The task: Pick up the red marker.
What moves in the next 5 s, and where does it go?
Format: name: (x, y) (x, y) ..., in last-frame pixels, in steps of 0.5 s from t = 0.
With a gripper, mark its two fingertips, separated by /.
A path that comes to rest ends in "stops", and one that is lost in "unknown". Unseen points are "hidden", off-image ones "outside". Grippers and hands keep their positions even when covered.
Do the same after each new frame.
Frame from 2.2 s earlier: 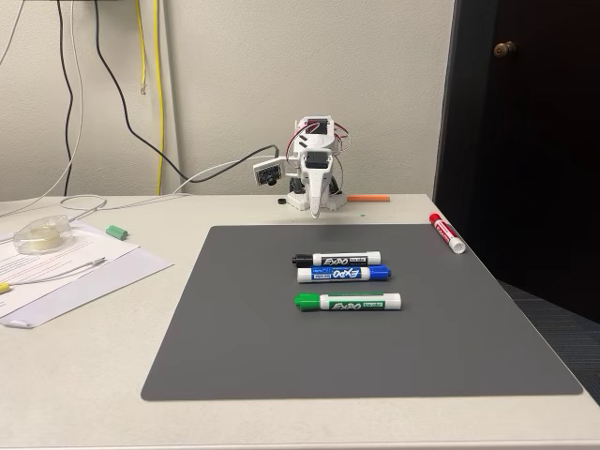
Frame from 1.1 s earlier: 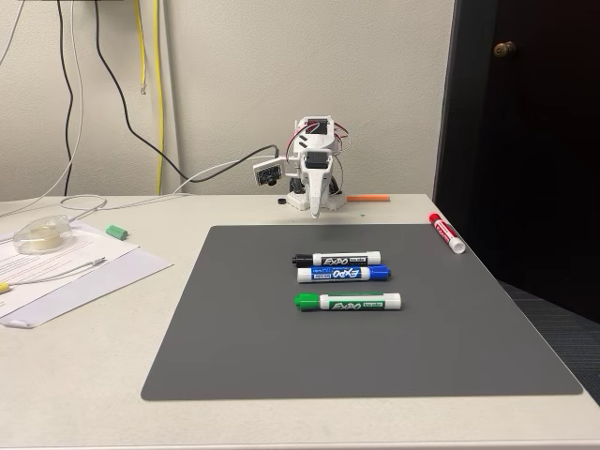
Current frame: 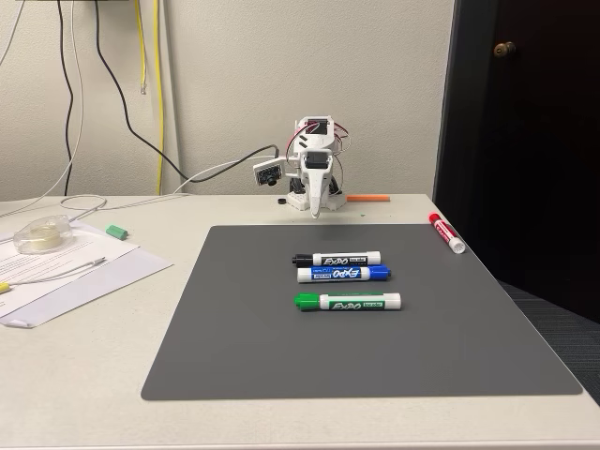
white robot gripper: (314, 216)/(315, 217) (314, 216)/(315, 217) (313, 204)/(315, 205) (312, 187)/(314, 187) (327, 166)/(330, 165) (367, 160)/(372, 158) (400, 181)/(404, 179) (427, 200)/(431, 198) (440, 211)/(445, 209) (444, 217)/(448, 216) (444, 221)/(450, 221)

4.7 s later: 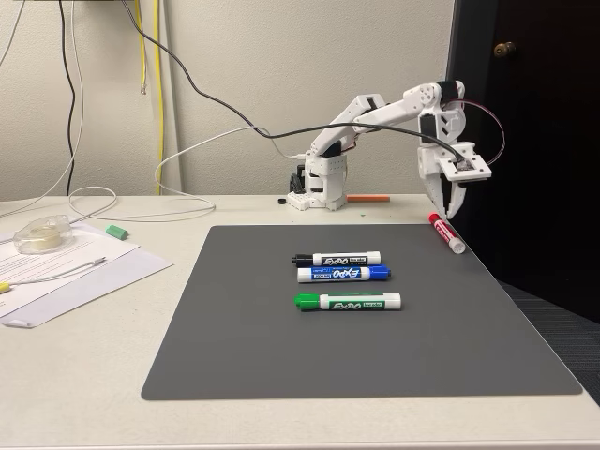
white robot gripper: (444, 219)/(449, 218) (443, 222)/(451, 222) (442, 225)/(453, 226) (440, 228)/(455, 229) (435, 228)/(459, 227) (429, 228)/(462, 226) (429, 237)/(465, 235) (430, 244)/(466, 242) (435, 246)/(464, 244) (436, 246)/(454, 244) (434, 247)/(450, 245)

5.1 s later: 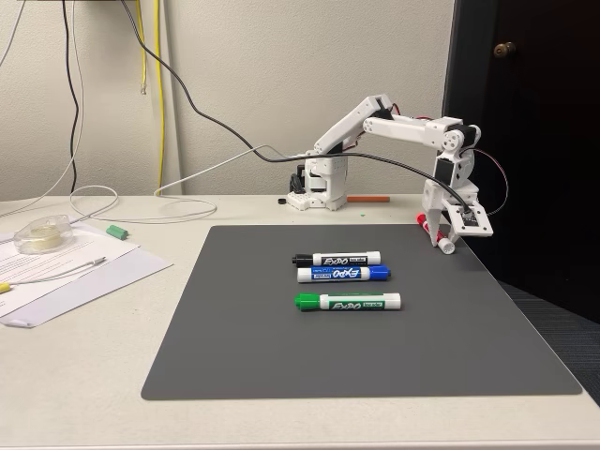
red marker: (435, 233) (438, 225) (437, 220) (431, 227) (416, 234) (418, 234) (420, 234) (420, 234) (420, 234) (416, 234) (408, 233)
white robot gripper: (434, 247)/(449, 245) (433, 245)/(445, 244) (437, 238)/(448, 237) (430, 250)/(440, 249) (403, 255)/(419, 254) (386, 222)/(431, 219) (379, 218)/(423, 215) (395, 226)/(439, 220) (396, 238)/(439, 233) (397, 240)/(426, 238) (400, 241)/(416, 239)

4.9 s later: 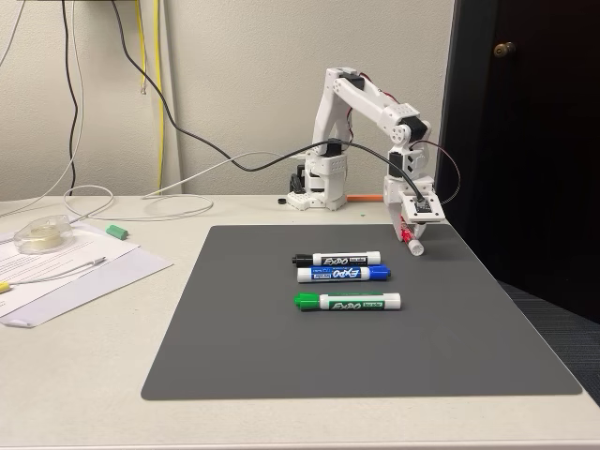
red marker: (409, 234) (406, 226) (402, 230) (397, 230) (397, 230) (397, 230) (393, 230) (390, 229) (389, 217) (388, 167) (346, 104)
white robot gripper: (400, 241)/(416, 239) (400, 241)/(413, 239) (398, 240)/(417, 238) (386, 237)/(425, 235) (383, 235)/(421, 232) (382, 234)/(409, 233) (383, 236)/(401, 233) (383, 236)/(398, 233) (383, 223)/(398, 222) (382, 172)/(398, 169) (338, 109)/(347, 99)

